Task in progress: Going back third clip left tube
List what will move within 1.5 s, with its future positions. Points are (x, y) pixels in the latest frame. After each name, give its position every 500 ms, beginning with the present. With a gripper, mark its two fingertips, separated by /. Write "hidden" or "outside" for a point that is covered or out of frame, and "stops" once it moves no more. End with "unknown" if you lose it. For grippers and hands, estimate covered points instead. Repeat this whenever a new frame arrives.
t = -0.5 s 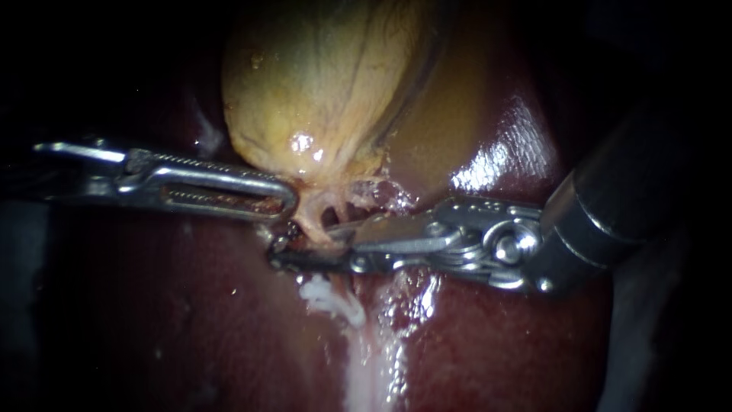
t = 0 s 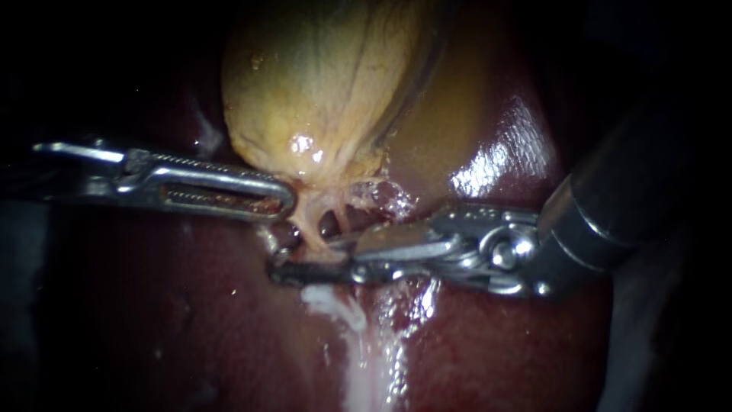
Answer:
right gripper: (274, 261)/(271, 275) (330, 236)/(292, 296) (373, 231)/(368, 297) (432, 199)/(435, 276)

